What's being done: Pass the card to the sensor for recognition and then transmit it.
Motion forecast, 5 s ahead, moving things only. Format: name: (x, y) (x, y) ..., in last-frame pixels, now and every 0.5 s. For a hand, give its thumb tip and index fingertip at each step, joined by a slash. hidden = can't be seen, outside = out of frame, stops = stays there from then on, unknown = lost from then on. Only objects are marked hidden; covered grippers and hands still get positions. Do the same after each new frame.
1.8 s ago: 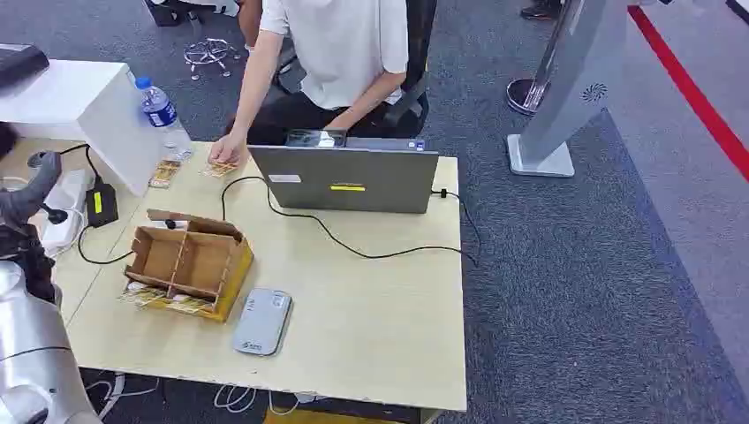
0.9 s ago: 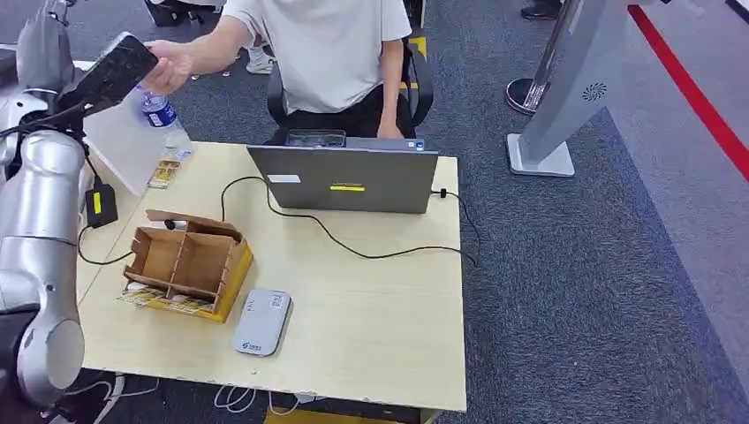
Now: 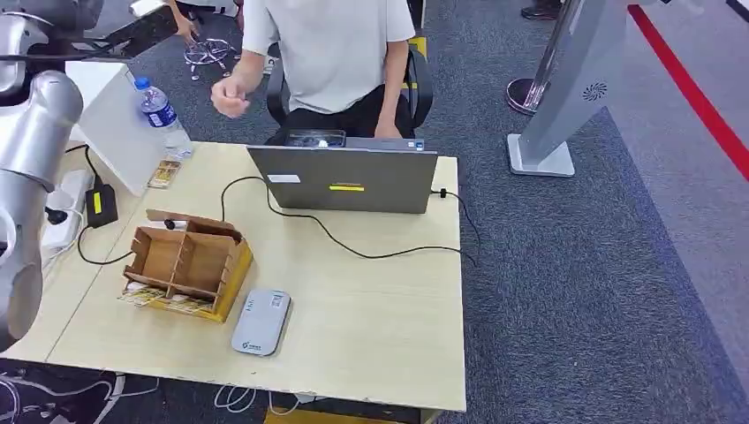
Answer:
yellow patterned card: hidden hidden (213, 281) (225, 274) (237, 268) (245, 244) (183, 56) (170, 15) (195, 86) (222, 159) (227, 166)
grey robot hand: (97, 0)/(84, 0) (156, 141)/(145, 136) (214, 281)/(206, 272) (228, 281)/(221, 271) (242, 281)/(237, 270) (252, 256)/(248, 244) (181, 61)/(173, 49) (169, 21)/(160, 10) (181, 78)/(170, 30) (197, 154)/(186, 85) (207, 264)/(210, 228)
human hand on the left: (231, 93)/(219, 103) (269, 117)/(253, 127) (308, 141)/(287, 151) (308, 139)/(287, 150) (308, 137)/(287, 149) (307, 135)/(286, 148) (304, 134)/(283, 147) (201, 43)/(189, 55) (198, 80)/(187, 88) (226, 139)/(214, 144) (263, 139)/(251, 146)

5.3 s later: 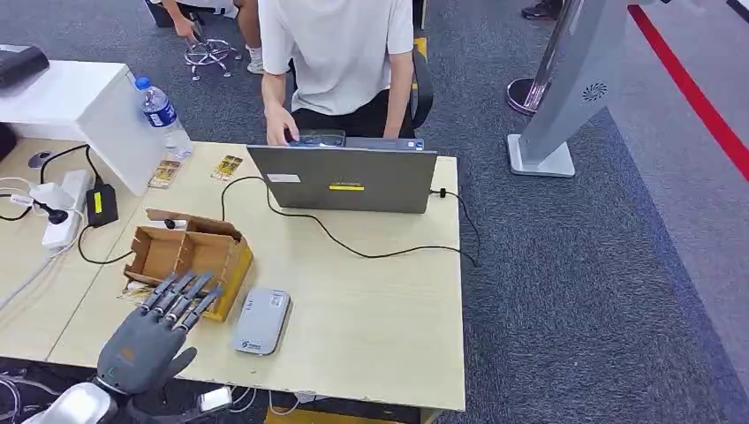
yellow patterned card: (186, 303) (186, 303) (186, 303) (187, 303) (189, 301) (155, 212) (124, 60) (155, 31) (173, 100) (185, 204) (180, 301)
grey robot hand: (193, 350)/(219, 289) (178, 335)/(193, 271) (180, 321)/(188, 282) (182, 308)/(182, 292) (177, 304)/(176, 292) (139, 221)/(138, 210) (112, 71)/(109, 58) (153, 49)/(139, 8) outside outside outside
human hand on the left: (297, 139)/(283, 150) (303, 139)/(284, 150) (306, 140)/(286, 150) (308, 141)/(288, 150) (307, 142)/(288, 150) (302, 141)/(284, 149) (237, 93)/(225, 105) (153, 30)/(147, 46) (167, 95)/(158, 106) (180, 197)/(170, 204) (176, 282)/(163, 294)

